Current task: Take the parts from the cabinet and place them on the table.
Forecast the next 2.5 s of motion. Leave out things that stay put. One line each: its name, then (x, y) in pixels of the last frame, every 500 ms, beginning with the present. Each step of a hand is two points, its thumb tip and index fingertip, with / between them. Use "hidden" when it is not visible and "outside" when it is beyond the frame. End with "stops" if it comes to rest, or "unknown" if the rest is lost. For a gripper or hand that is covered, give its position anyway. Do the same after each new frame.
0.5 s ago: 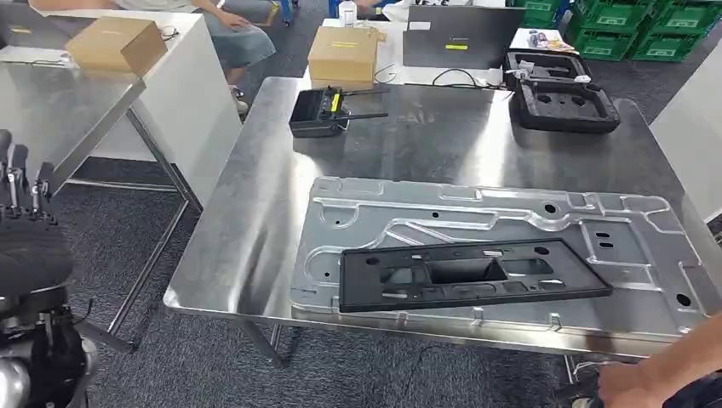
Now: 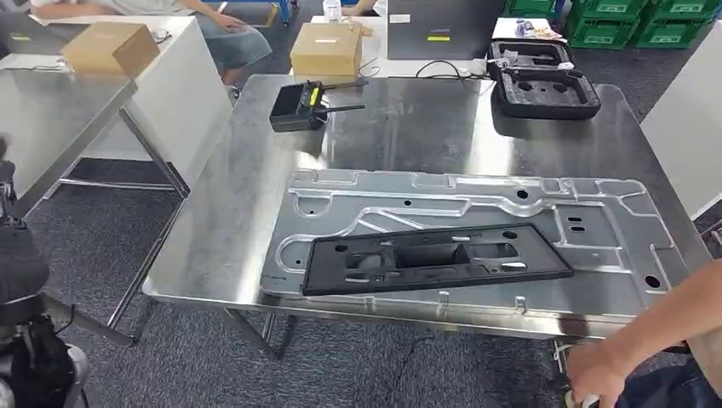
black and white handheld controller: (576, 400) (569, 374) (558, 348) (548, 321) (515, 277) (484, 240)
left robot hand: (18, 231)/(8, 163) (12, 223)/(3, 159) (19, 210)/(2, 180) (30, 200)/(1, 192) (36, 202)/(1, 163) (38, 204)/(1, 147)
human hand on the right: (606, 406)/(573, 404) (597, 387)/(571, 374) (581, 356)/(557, 344) (565, 320)/(544, 312) (526, 281)/(507, 274) (489, 249)/(469, 243)

